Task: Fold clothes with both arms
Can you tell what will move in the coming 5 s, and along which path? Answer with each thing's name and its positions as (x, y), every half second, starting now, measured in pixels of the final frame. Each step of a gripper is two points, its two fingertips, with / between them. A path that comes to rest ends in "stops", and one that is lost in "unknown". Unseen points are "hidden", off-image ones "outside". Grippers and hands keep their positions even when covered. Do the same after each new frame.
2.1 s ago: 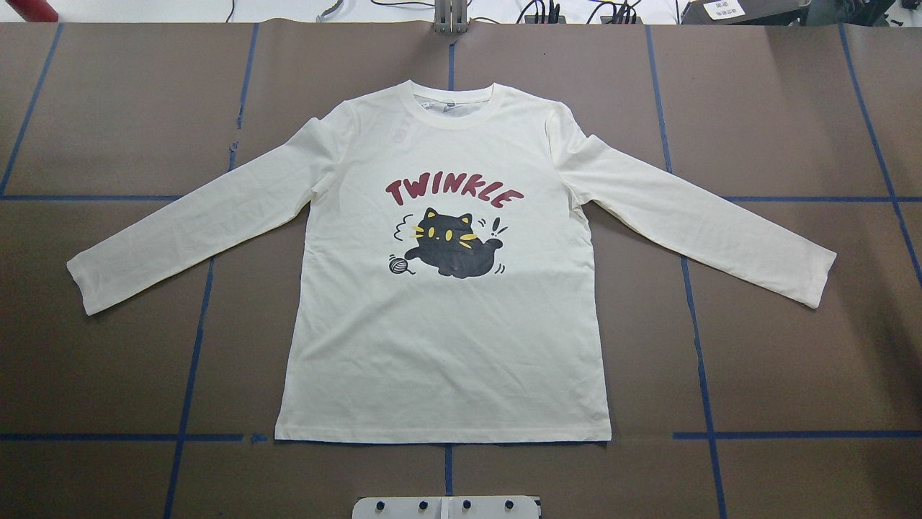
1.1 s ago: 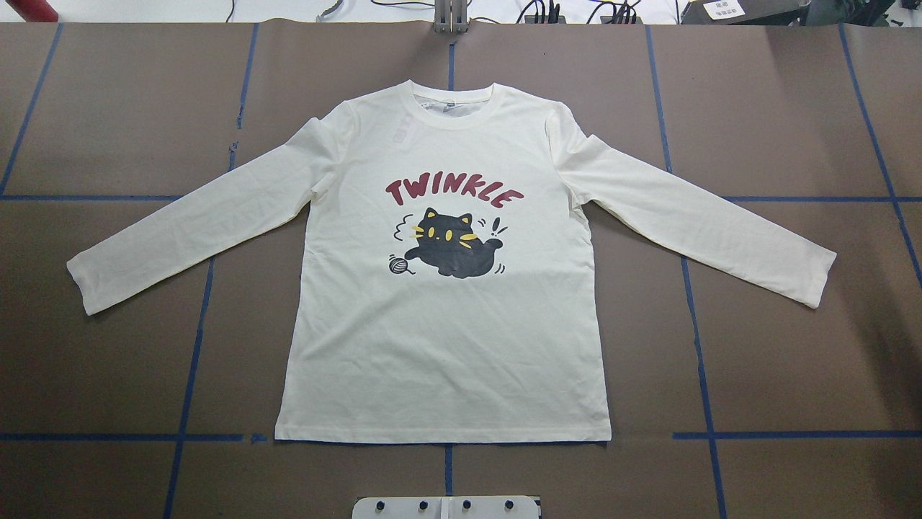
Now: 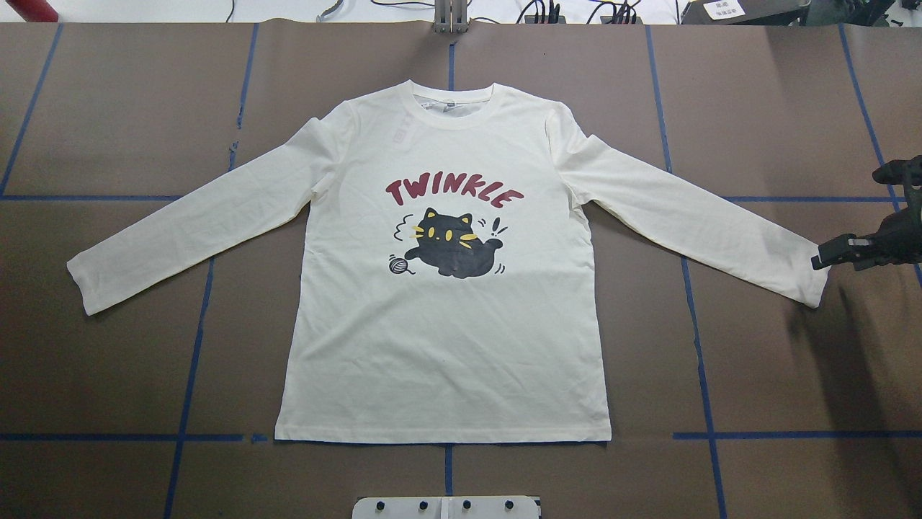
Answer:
white long-sleeve shirt: (448, 264) (448, 264) (448, 264) (447, 264) (444, 264) (436, 265) (427, 267) (418, 268) stops
robot's left gripper: outside outside outside outside outside outside outside outside outside outside/(2, 193) (19, 229)/(66, 233)
robot's right gripper: (815, 265)/(855, 265) (809, 251)/(848, 253) (815, 254)/(852, 256) (826, 255)/(831, 255) (787, 232)/(787, 232) (625, 190)/(625, 190) (442, 154)/(443, 154) (332, 188)/(333, 188) (315, 206)/(320, 208) (280, 183)/(322, 200) (411, 132)/(455, 159)

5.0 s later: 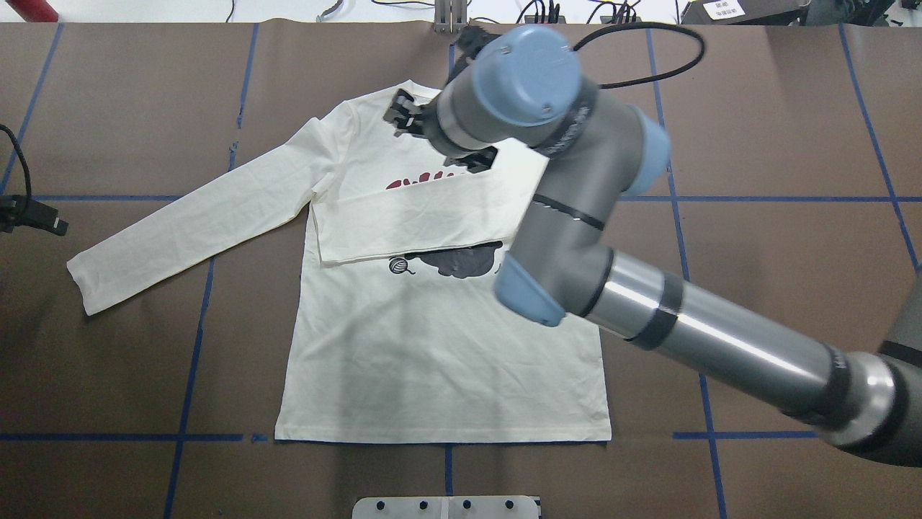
white long-sleeve shirt: (416, 268) (416, 268) (416, 268) (417, 268) (423, 268) (435, 269) (445, 272) stops
robot's left gripper: (16, 227)/(64, 231) (44, 249)/(83, 252) (61, 261)/(92, 264) (81, 263)/(83, 263) (127, 251)/(128, 251) (297, 203)/(298, 203) (502, 181)/(503, 181) (589, 216)/(591, 216) (566, 202)/(602, 184) (437, 199)/(471, 182) (369, 215)/(400, 202)
robot's right gripper: (398, 134)/(443, 161) (497, 131)/(541, 162) (521, 136)/(563, 167) (537, 141)/(579, 171) (590, 145)/(629, 174) (686, 166)/(739, 186) (779, 174)/(835, 186) (813, 173)/(869, 187) (780, 185)/(831, 200) (660, 263)/(708, 284) (594, 331)/(639, 354)

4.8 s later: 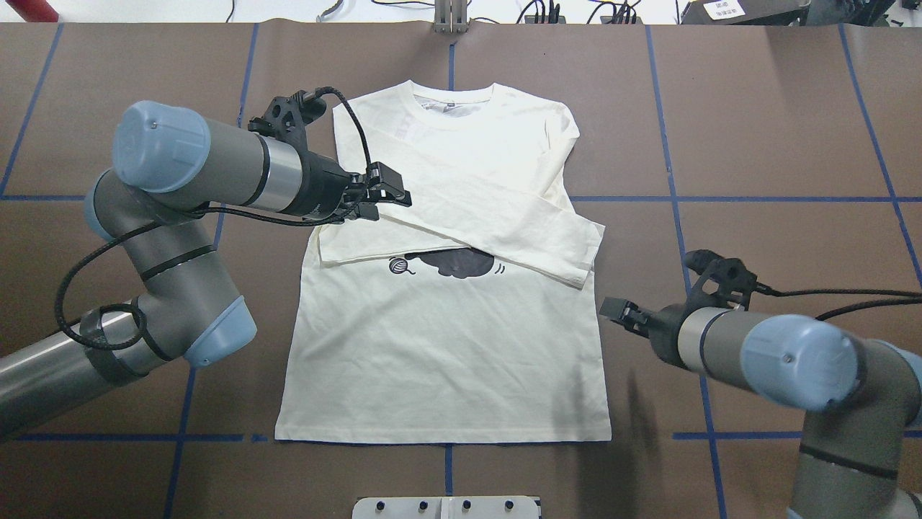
robot's left gripper: (381, 212)/(411, 199) (358, 215)/(390, 201) (355, 217)/(390, 200) (355, 217)/(390, 201) (356, 217)/(390, 200) (357, 220)/(391, 199) (312, 291)/(346, 272) (275, 377)/(314, 363) (275, 421)/(310, 409) (274, 430)/(307, 419) (268, 431)/(295, 421)
robot's right gripper: (609, 310)/(655, 332) (587, 364)/(629, 387) (581, 401)/(624, 423) (584, 423)/(622, 441) (597, 443)/(605, 446) (601, 433)/(601, 433) (601, 420)/(601, 420) stops

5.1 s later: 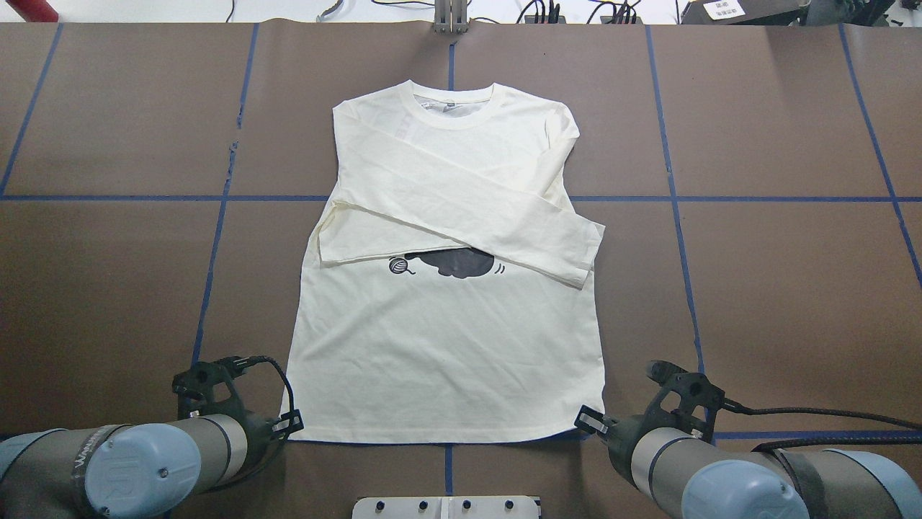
white long-sleeve shirt: (448, 272) (448, 282) (449, 292) (449, 301) (451, 263) (451, 222) (451, 208) (450, 204) stops
robot's left gripper: (271, 430)/(293, 422) (290, 427)/(290, 427) (281, 434)/(282, 434) (281, 436)/(282, 436) (320, 298)/(321, 298) (310, 183)/(311, 182) (313, 161)/(313, 160) (305, 150)/(306, 149) (296, 148)/(300, 146) (282, 134)/(303, 124) (266, 96)/(287, 85)
robot's right gripper: (597, 421)/(597, 421) (596, 420)/(596, 420) (597, 455)/(597, 455) (607, 445)/(607, 445) (578, 340)/(578, 340) (592, 205)/(592, 205) (589, 143)/(589, 143) (567, 116)/(567, 116) (572, 125)/(572, 125) (568, 123)/(570, 124) (563, 140)/(583, 154)

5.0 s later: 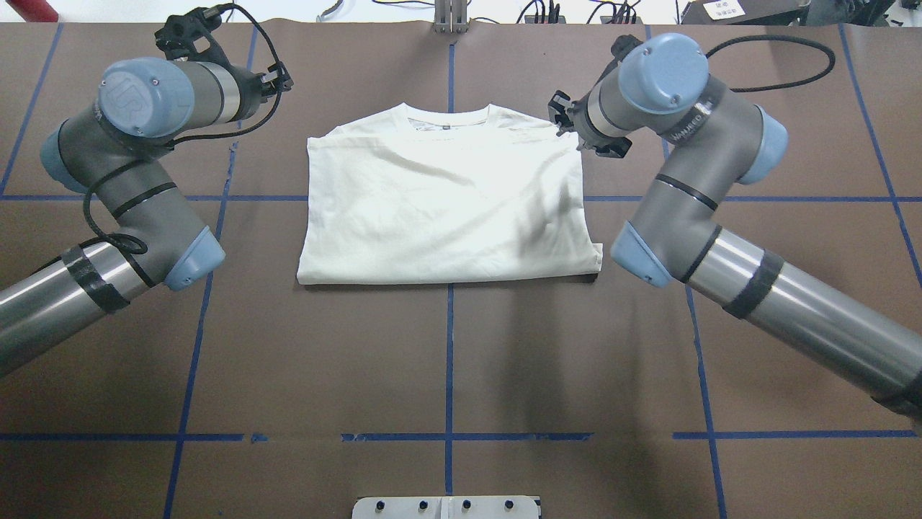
white long-sleeve shirt: (448, 200) (448, 200) (448, 200) (448, 200) (449, 202) (485, 272) (526, 352) (531, 360) (533, 362) (533, 362) (522, 349)
robot's left gripper: (266, 97)/(287, 86) (261, 96)/(282, 85) (258, 100)/(280, 89) (258, 101)/(280, 90) (258, 101)/(280, 90) (270, 98)/(291, 86) (300, 160)/(323, 146) (354, 252)/(381, 231) (361, 329)/(389, 311) (358, 336)/(384, 320) (364, 321)/(367, 319)
robot's right gripper: (562, 135)/(579, 147) (566, 209)/(592, 230) (580, 248)/(605, 270) (584, 259)/(603, 275) (591, 270)/(593, 272) (608, 349)/(611, 351) (609, 505)/(614, 508) (591, 418)/(631, 445) (593, 293)/(637, 333) (595, 278)/(638, 319) (594, 278)/(637, 319)

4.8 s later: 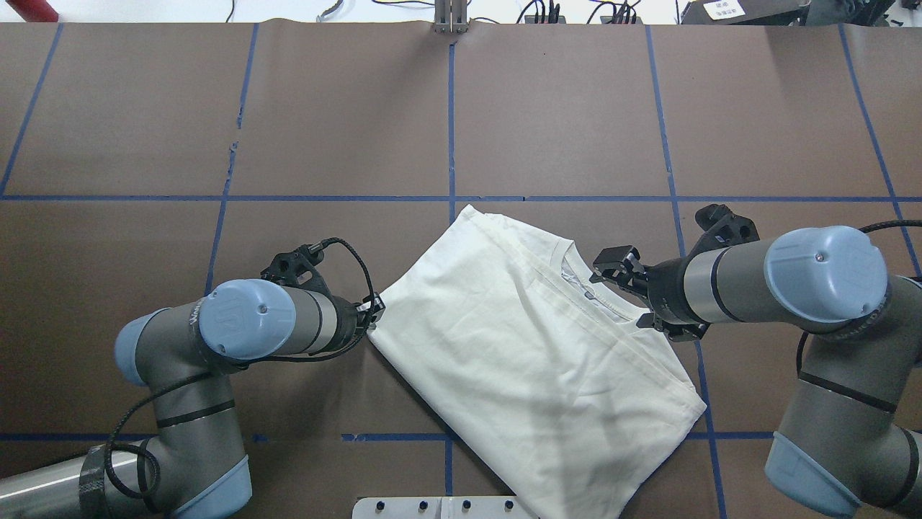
white long-sleeve shirt: (533, 362) (502, 324) (471, 286) (453, 258) stops
robot's left gripper: (361, 329)/(376, 320) (350, 280)/(351, 280) (361, 157)/(362, 157) (382, 114)/(389, 109) (349, 137)/(370, 122) (350, 137)/(372, 121) (351, 137)/(372, 121) (350, 138)/(372, 122) (351, 138)/(372, 122) (352, 137)/(374, 121) (341, 202)/(362, 184)
robot's right gripper: (595, 278)/(638, 319) (582, 273)/(624, 314) (549, 260)/(590, 301) (534, 260)/(575, 301) (506, 305)/(549, 342) (504, 338)/(536, 367) (512, 339)/(541, 367) (515, 350)/(544, 376) (523, 362)/(541, 377) (531, 375)/(533, 376) (536, 376)/(538, 378)

